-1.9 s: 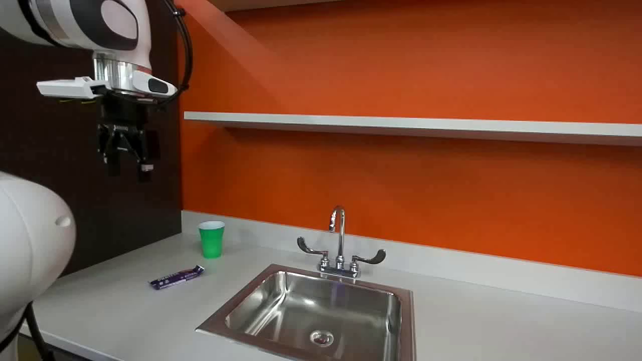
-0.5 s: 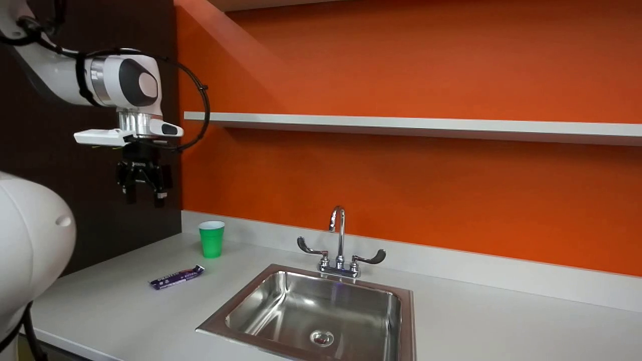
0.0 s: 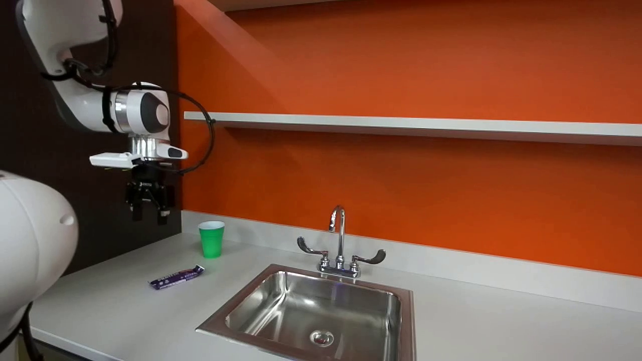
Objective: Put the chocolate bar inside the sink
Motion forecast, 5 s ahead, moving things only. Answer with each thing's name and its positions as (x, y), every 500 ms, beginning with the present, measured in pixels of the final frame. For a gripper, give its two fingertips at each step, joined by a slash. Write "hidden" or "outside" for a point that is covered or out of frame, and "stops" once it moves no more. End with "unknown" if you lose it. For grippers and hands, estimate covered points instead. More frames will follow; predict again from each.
gripper: (164, 224)/(140, 220) (159, 241)/(137, 236) (164, 252)/(146, 245) (173, 260)/(157, 253) (177, 268)/(163, 261) (181, 274)/(167, 266) (182, 277)/(168, 269) (182, 278)/(169, 270) (182, 279)/(169, 272) (181, 282)/(170, 276) (178, 282)/(173, 279)

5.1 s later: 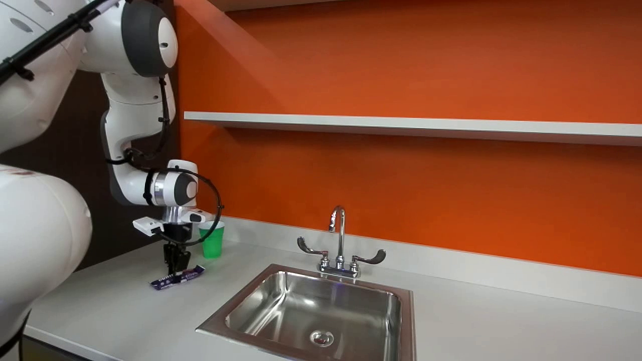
purple chocolate bar: (178, 278) (185, 265) (193, 252) (215, 254) (246, 268) (272, 283) (285, 297) (287, 313) (287, 325) (288, 330) (288, 331)
gripper: (178, 282)/(173, 279) (184, 274)/(180, 271) (192, 256)/(188, 254) (214, 258)/(211, 255) (245, 274)/(242, 270) (272, 289)/(270, 284) (284, 303)/(283, 297) (285, 320)/(284, 314) (284, 333)/(283, 326) (285, 337)/(284, 327) (291, 330)/(289, 312)

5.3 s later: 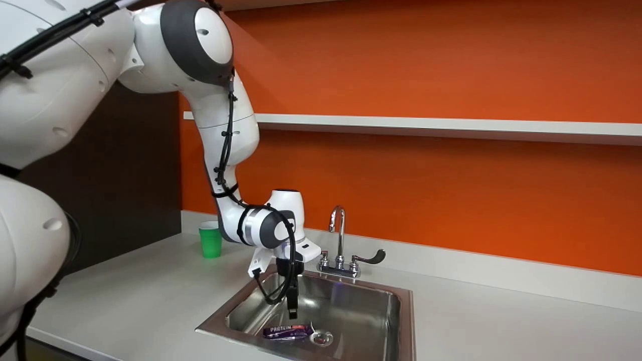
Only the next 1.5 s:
gripper: (295, 319)/(292, 301) (283, 300)/(277, 283) (260, 286)/(245, 273) (217, 279)/(198, 270)

